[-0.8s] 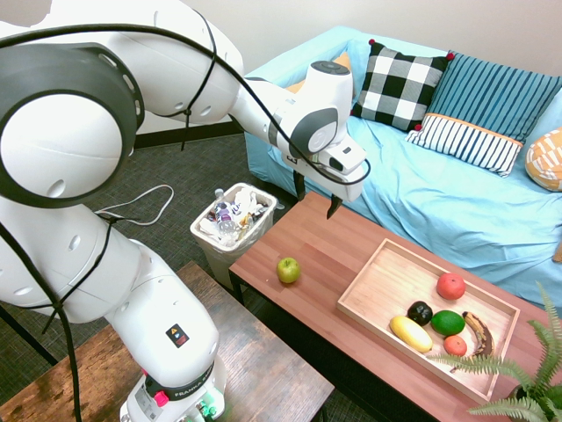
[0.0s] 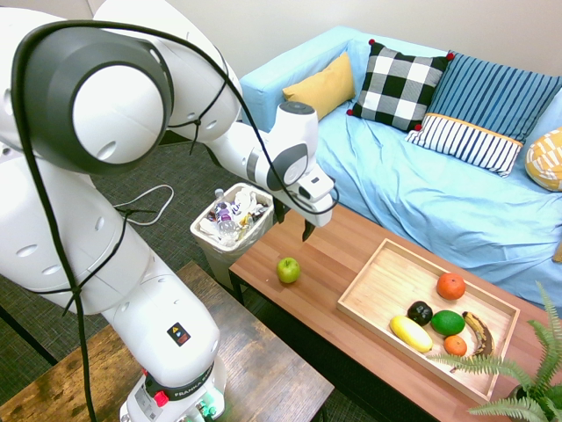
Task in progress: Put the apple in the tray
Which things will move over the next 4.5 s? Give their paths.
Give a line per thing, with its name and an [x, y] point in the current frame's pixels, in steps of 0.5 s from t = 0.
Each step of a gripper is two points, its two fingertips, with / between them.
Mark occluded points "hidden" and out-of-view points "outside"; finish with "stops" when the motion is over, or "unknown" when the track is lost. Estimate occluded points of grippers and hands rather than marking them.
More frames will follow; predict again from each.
green apple: [288, 270] [288, 270] [288, 270] [288, 270] [294, 263] [324, 249] [369, 254] [382, 267] [381, 274] [381, 276]
robot gripper: [281, 222]/[304, 241] [280, 238]/[300, 256] [279, 254]/[297, 271] [278, 267]/[294, 283] [285, 259]/[298, 274] [315, 245]/[329, 261] [361, 251]/[374, 267] [373, 264]/[386, 280] [373, 271]/[385, 287] [371, 273]/[385, 291]

